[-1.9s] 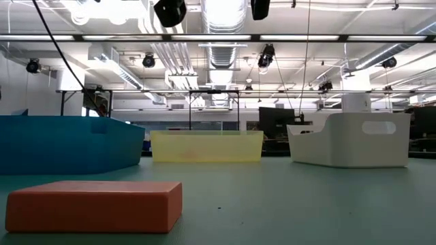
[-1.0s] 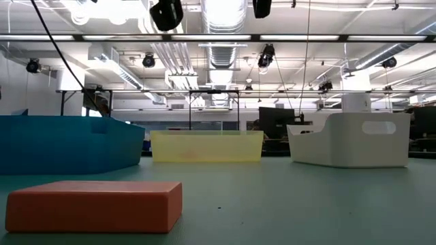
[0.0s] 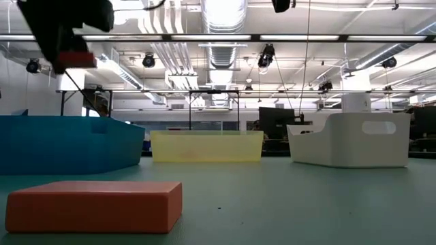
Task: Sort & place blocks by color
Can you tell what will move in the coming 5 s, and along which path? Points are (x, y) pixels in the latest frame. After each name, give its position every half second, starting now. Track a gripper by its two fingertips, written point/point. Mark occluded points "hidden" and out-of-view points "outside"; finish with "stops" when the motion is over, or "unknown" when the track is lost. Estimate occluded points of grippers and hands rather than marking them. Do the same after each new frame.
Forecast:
red flat block: (76, 59) (64, 103) hidden hidden hidden hidden hidden hidden hidden hidden hidden
robot's left gripper: (58, 70)/(51, 61) (46, 107)/(33, 102) (40, 138)/(25, 135) (34, 149)/(19, 149) (37, 149)/(17, 149) (54, 126)/(33, 119) (111, 59)/(105, 40) (118, 43)/(112, 22) (117, 42)/(111, 21) stops

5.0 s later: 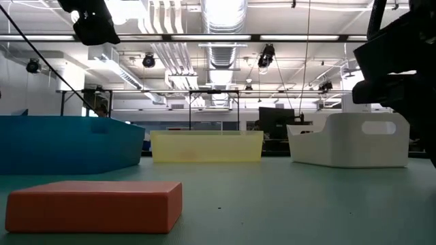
orange cylinder block: hidden hidden (311, 70) (261, 71) (225, 94) (217, 126) (220, 143) (220, 150) (220, 154) stops
robot's left gripper: (116, 41)/(108, 20) (116, 41)/(108, 20) (118, 39)/(109, 18) (118, 39)/(109, 19) (126, 38)/(121, 17) (127, 39)/(125, 19) (127, 39)/(125, 19) (127, 39)/(125, 19) (127, 42)/(125, 23) (107, 55)/(105, 34) (49, 39)/(50, 3)
robot's right gripper: outside outside (331, 82)/(326, 88) (232, 67)/(241, 72) (216, 94)/(224, 97) (210, 128)/(218, 130) (212, 144)/(220, 146) (211, 145)/(224, 147) (202, 114)/(216, 119) (226, 65)/(241, 70) (242, 12)/(254, 21)

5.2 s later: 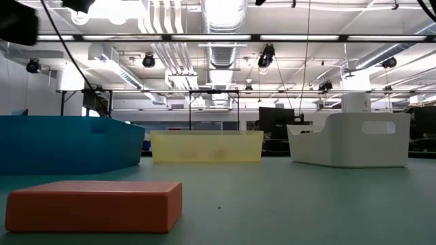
robot's right gripper: outside/(257, 7) outside outside outside outside outside outside outside outside outside outside

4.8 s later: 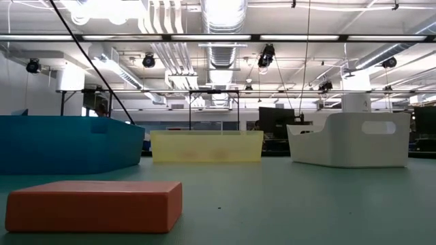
orange flat block: hidden hidden hidden hidden hidden hidden (219, 82) (218, 116) (225, 127) (227, 130) (228, 154)
robot's left gripper: outside outside outside outside outside outside (150, 23)/(156, 18) (143, 48)/(151, 47) (140, 52)/(147, 53) (139, 56)/(145, 57) (139, 56)/(147, 56)
robot's right gripper: outside outside outside outside outside (225, 17)/(229, 23) (222, 85)/(227, 88) (221, 119)/(227, 121) (229, 131)/(235, 132) (228, 131)/(235, 133) (230, 123)/(238, 125)

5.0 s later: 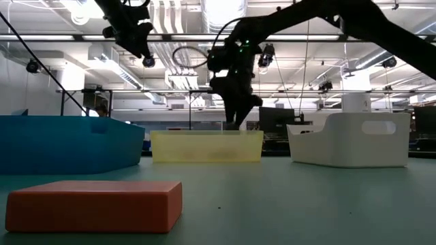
robot's left gripper: (139, 56)/(147, 56) (148, 53)/(156, 49) (153, 47)/(161, 41) (155, 13)/(161, 2) outside outside outside outside outside outside outside
robot's right gripper: (230, 123)/(238, 125) (238, 59)/(245, 66) outside outside outside outside outside outside outside outside outside

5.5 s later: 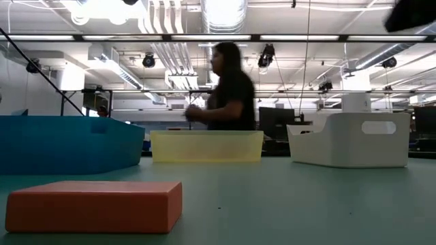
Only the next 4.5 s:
robot's left gripper: outside outside outside outside outside outside outside outside (92, 35)/outside (137, 83)/(80, 49)
robot's right gripper: outside (324, 52)/(329, 58) (324, 93)/(331, 97) (323, 118)/(332, 122) (325, 127)/(337, 131) (311, 106)/(324, 113) (276, 38)/(285, 50) (276, 15)/(285, 28) (274, 18)/(283, 30) (274, 20)/(284, 31)

